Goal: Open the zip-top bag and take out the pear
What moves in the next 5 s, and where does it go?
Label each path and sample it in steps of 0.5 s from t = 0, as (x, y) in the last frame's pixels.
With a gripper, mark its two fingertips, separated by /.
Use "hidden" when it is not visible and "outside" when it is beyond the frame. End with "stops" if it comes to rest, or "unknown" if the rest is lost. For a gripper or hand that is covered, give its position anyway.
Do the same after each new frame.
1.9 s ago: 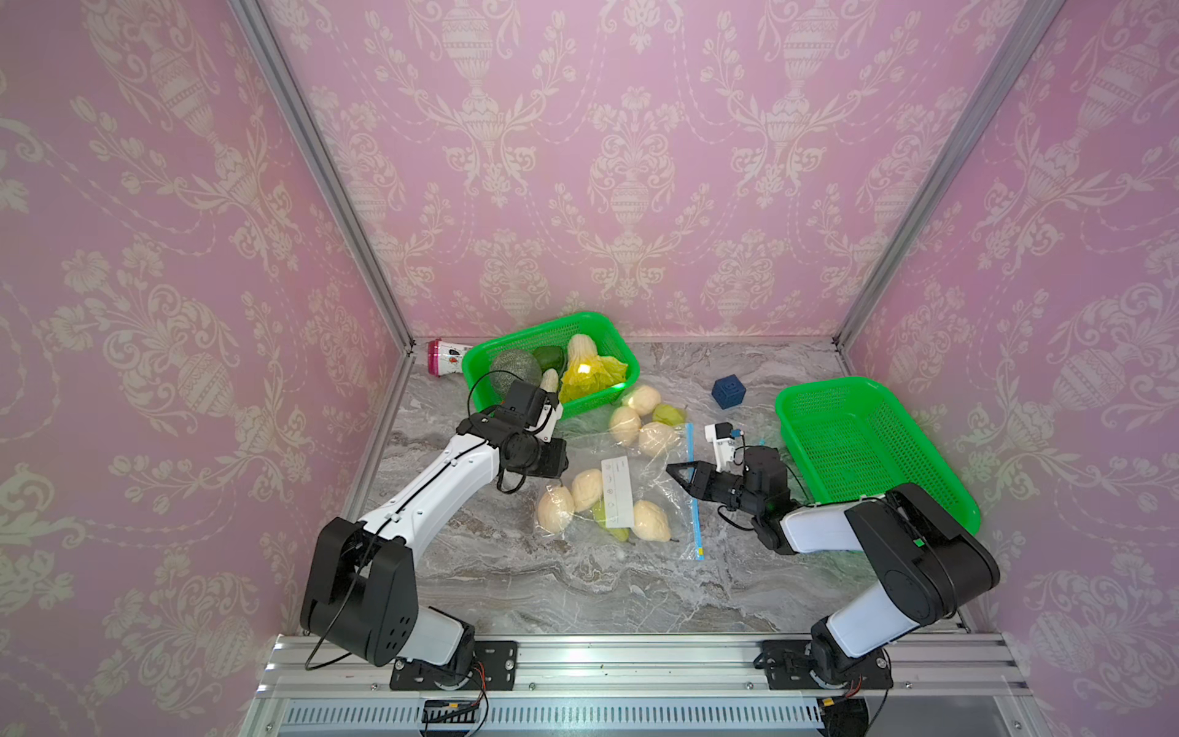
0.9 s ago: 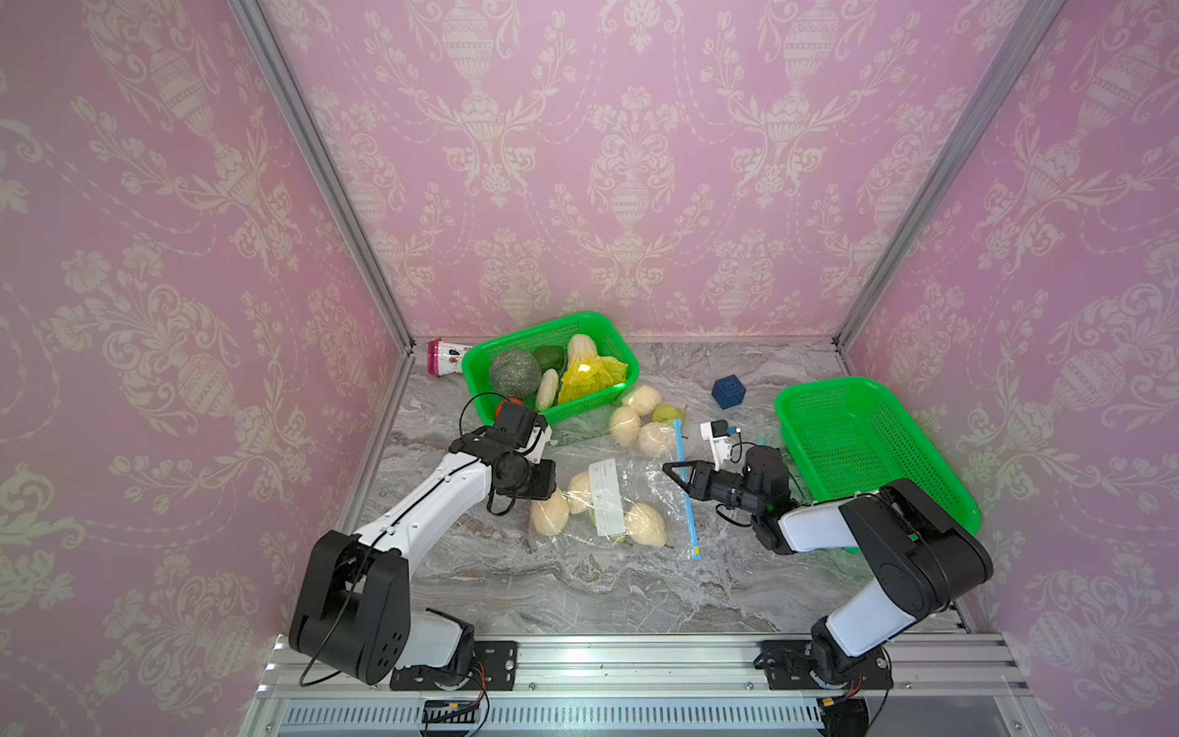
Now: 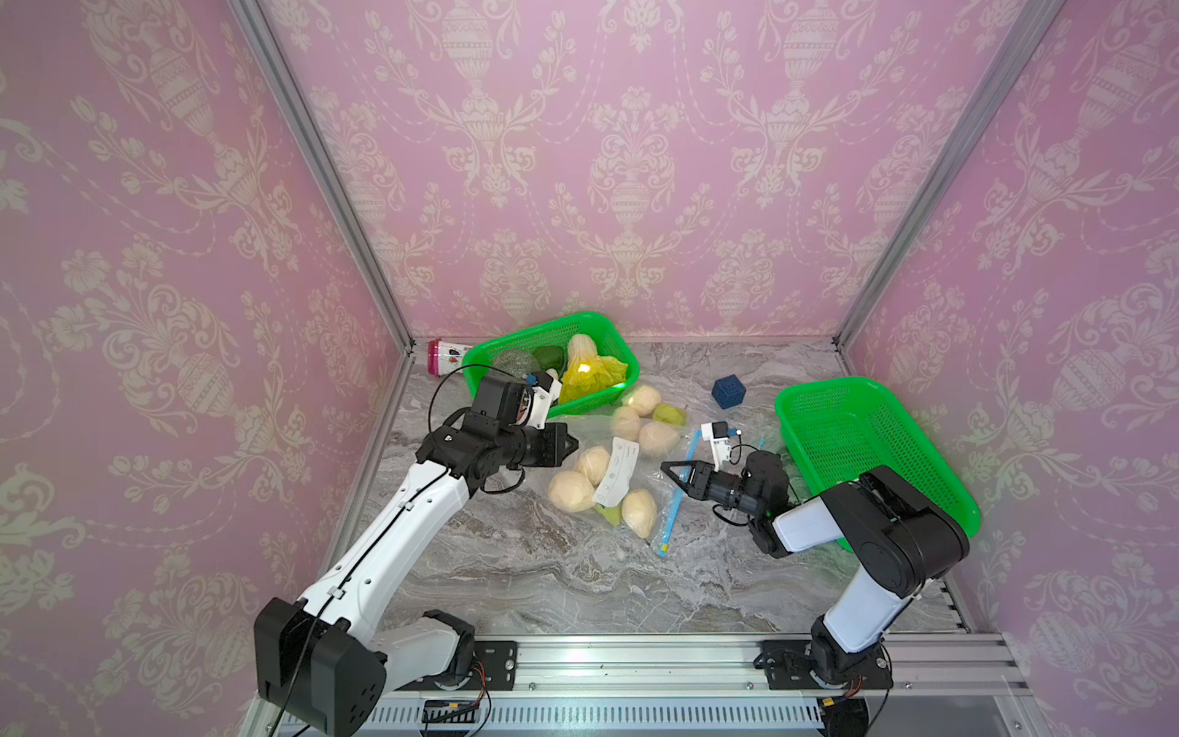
beige pear: (639, 512) (641, 512) (641, 507) (648, 508) (655, 508) (656, 507) (656, 507) (656, 507) (654, 507) (652, 508) (668, 497)
right gripper: (661, 462)/(661, 468) (660, 462)/(660, 468) (660, 461)/(660, 466) (657, 461)/(658, 470) (654, 462)/(656, 473) (706, 446)/(695, 457) (709, 470)/(707, 478) (682, 474)/(680, 483) (656, 480)/(655, 494) (643, 487)/(647, 507) (660, 477)/(664, 497)

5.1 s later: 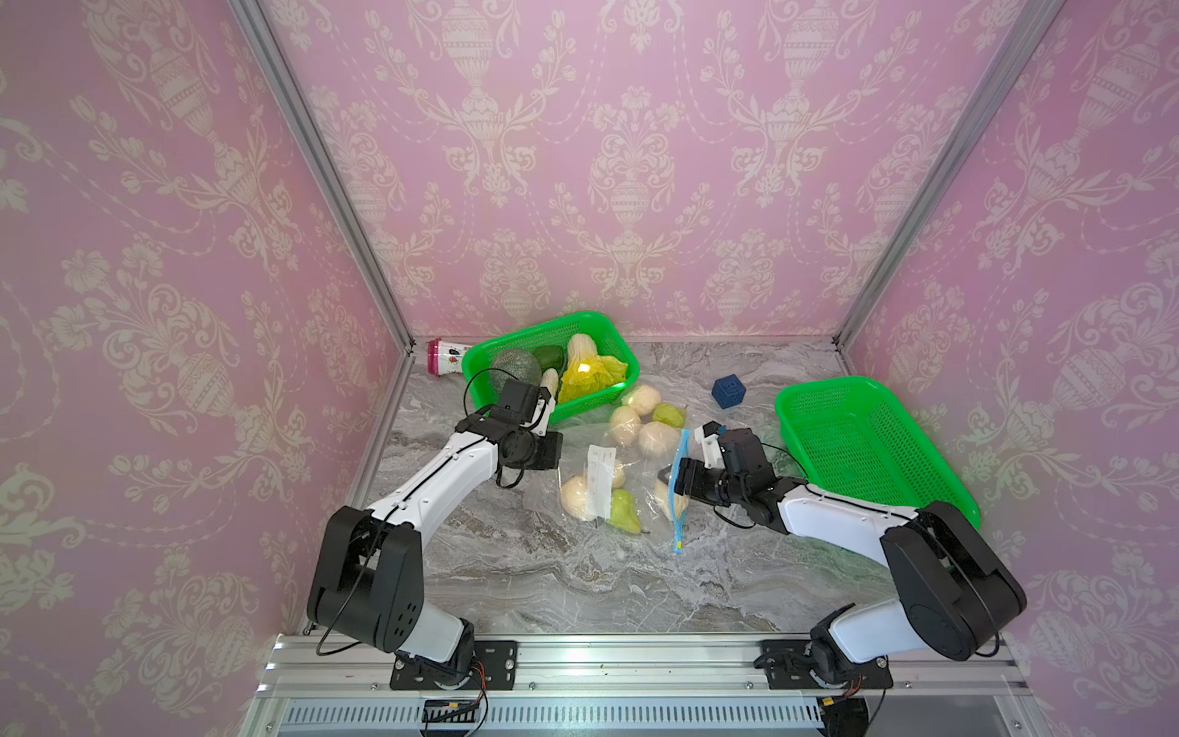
beige pear: (670, 496) (764, 453) (818, 429) (827, 427) (826, 418) (833, 421) stops
left gripper: (560, 455)/(560, 450) (558, 457)/(558, 451) (560, 458)/(560, 453) (561, 456)/(561, 451) (562, 455)/(562, 450) (562, 457)/(562, 451) (562, 457)/(562, 451) (566, 456)/(566, 450) (578, 452)/(578, 446) (613, 446)/(613, 440) (597, 464)/(599, 459)
right gripper: (663, 475)/(667, 496) (759, 429)/(768, 455) (814, 406)/(822, 429) (821, 405)/(830, 426) (805, 382)/(801, 401) (705, 449)/(702, 460) (684, 474)/(684, 484) (661, 482)/(662, 496) (647, 481)/(648, 494) (667, 479)/(665, 496) (648, 481)/(648, 486)

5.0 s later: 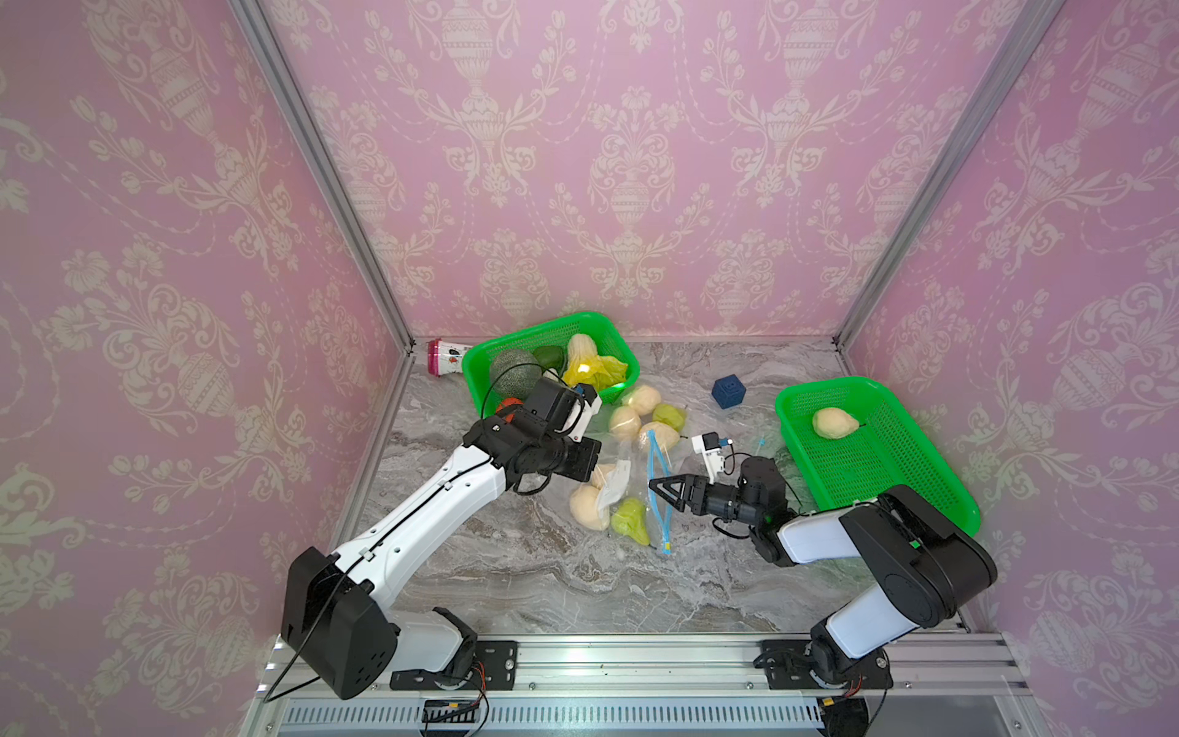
clear zip-top bag with blue seal: (621, 485) (618, 485) (617, 486) (615, 489) (608, 497) stops
green pear: (630, 520) (630, 520) (629, 519) (625, 521) (615, 530) (606, 536) (606, 534) (606, 534) (608, 531) (613, 523) (623, 516)
left gripper: (597, 464)/(599, 459) (586, 466)/(588, 460) (575, 468)/(577, 462) (574, 473)/(576, 468) (570, 487)/(572, 481) (566, 481)/(568, 475) (567, 467)/(567, 457) (592, 537)/(590, 519) (598, 538)/(598, 518) (605, 529)/(605, 513) (611, 524)/(611, 512)
right gripper: (648, 481)/(648, 486) (662, 486)/(662, 492) (666, 470)/(667, 477) (646, 481)/(648, 494) (634, 497)/(639, 521) (630, 507)/(637, 531) (637, 501)/(641, 523) (637, 501)/(641, 523) (634, 503)/(638, 523) (621, 505)/(626, 524) (619, 496)/(626, 518)

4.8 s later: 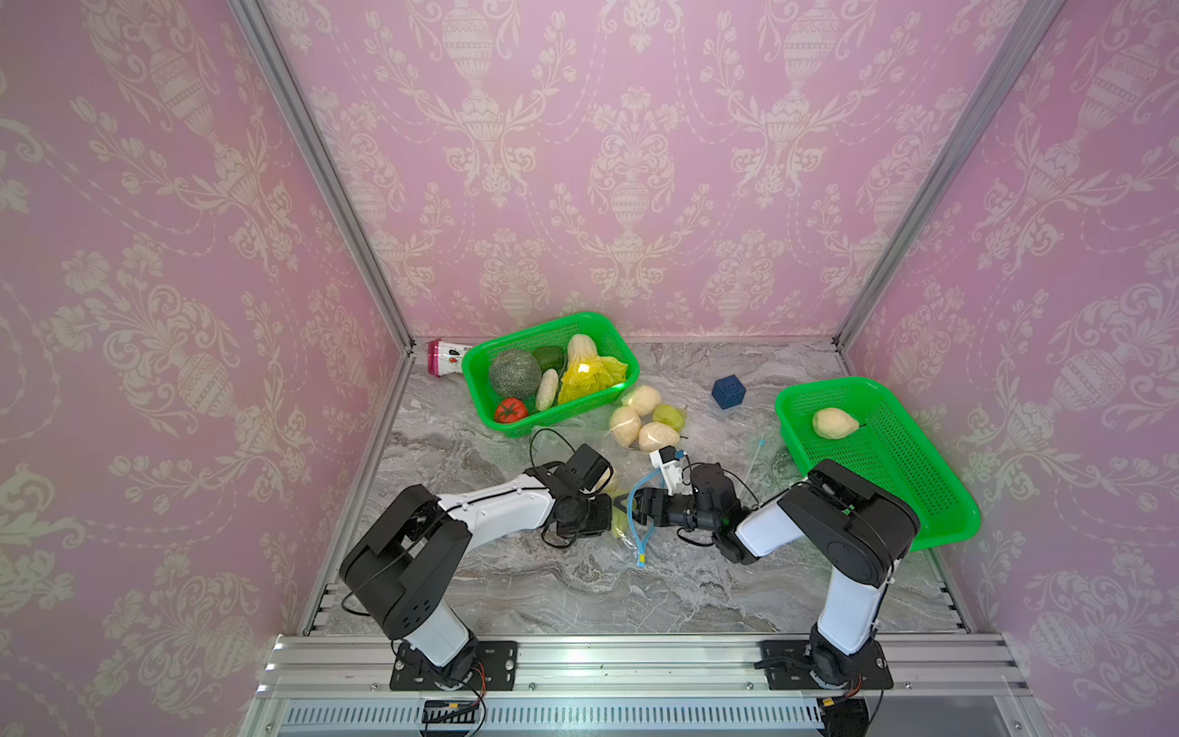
green pear: (621, 518) (628, 512) (674, 483) (789, 441) (833, 454) (838, 465) stops
left gripper: (610, 525)/(610, 512) (613, 521)/(613, 511) (613, 518)/(613, 509) (618, 504)/(620, 495) (612, 478)/(614, 461) (583, 457)/(582, 444) (567, 452)/(565, 442) (555, 450)/(553, 441) (546, 451)/(545, 442) stops
right gripper: (617, 497)/(625, 520) (624, 493)/(630, 515) (669, 462)/(676, 485) (788, 424)/(791, 451) (833, 434)/(832, 457) (843, 434)/(838, 455) (791, 446)/(787, 461) (726, 462)/(724, 471) (679, 474)/(678, 479) (660, 479)/(660, 484) (652, 481)/(651, 487)

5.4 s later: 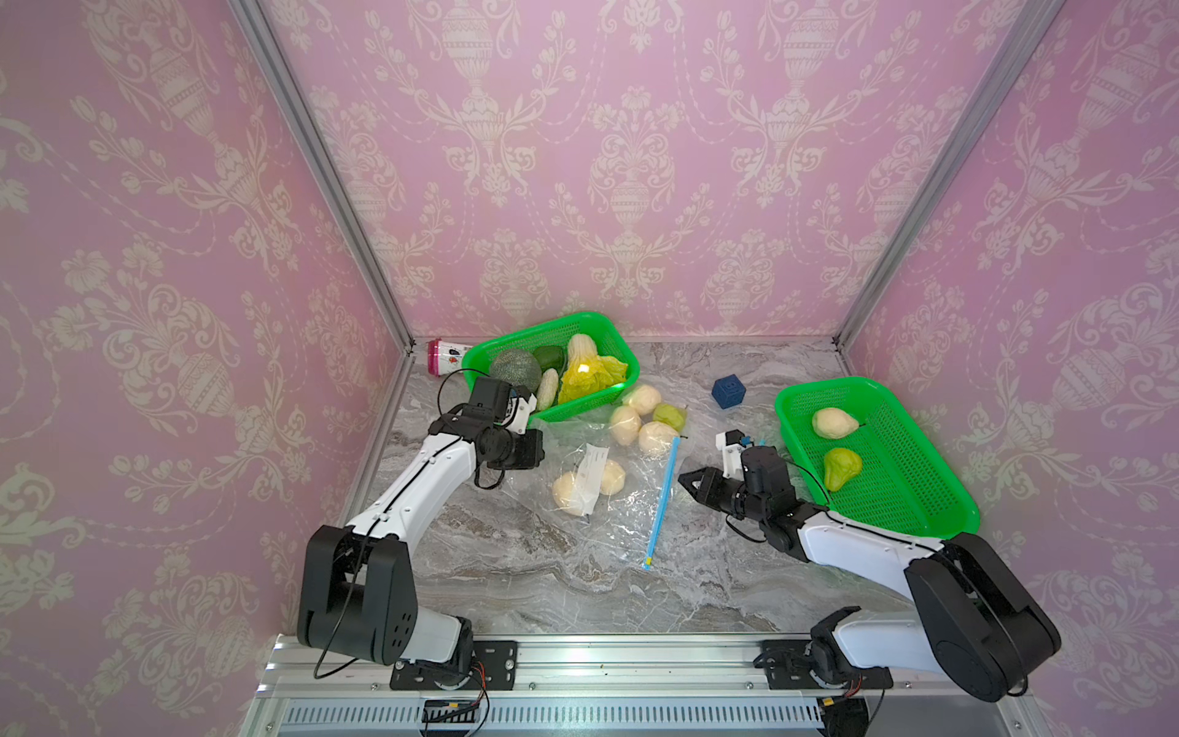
beige pear: (608, 477) (608, 477) (605, 476) (634, 471) (644, 476) (644, 478) (644, 481) (662, 464) (799, 432) (857, 469) (867, 493)
beige pear: (571, 490) (571, 490) (577, 489) (611, 497) stops
left gripper: (543, 457)/(543, 451) (543, 457)/(543, 451) (574, 442)/(574, 438) (595, 436)/(595, 430) (578, 444)/(578, 438) (566, 455)/(566, 450) (559, 463)/(559, 458) stops
right gripper: (680, 475)/(678, 481) (667, 488)/(667, 496) (655, 485)/(655, 496) (652, 483)/(651, 496) (645, 472)/(643, 481) (642, 460)/(639, 473) (638, 458)/(634, 476) (651, 450)/(647, 470) (797, 422)/(788, 443) (857, 448)/(845, 468) (861, 453)/(849, 472)

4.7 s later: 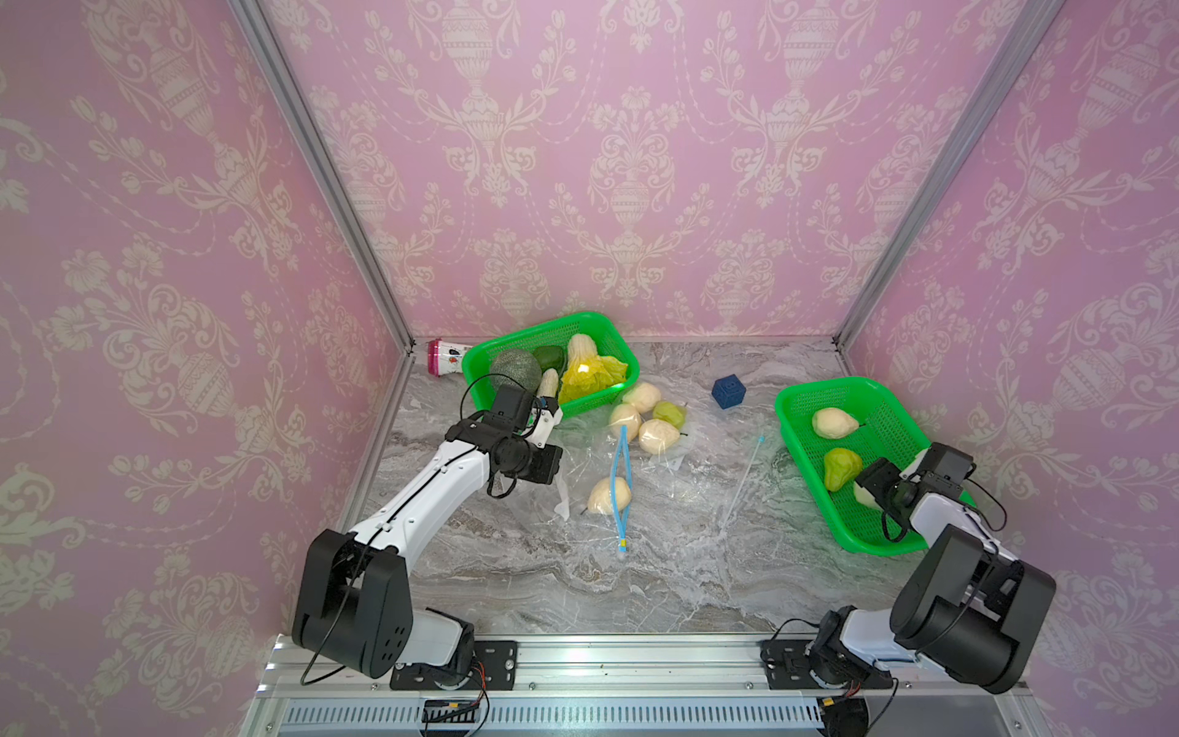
beige pear: (608, 496) (608, 496) (610, 496) (610, 496) (610, 496) (611, 496) (612, 496) (615, 499) (636, 485) (768, 424) (877, 437)
right gripper: (870, 464)/(857, 483) (855, 446)/(844, 464) (709, 444)/(707, 453) (676, 452)/(671, 462) (643, 460)/(635, 470) (628, 461)/(618, 472) (628, 468)/(620, 483) (611, 479)/(607, 501) (626, 472)/(623, 494) (764, 407)/(761, 431) (879, 420)/(871, 440)

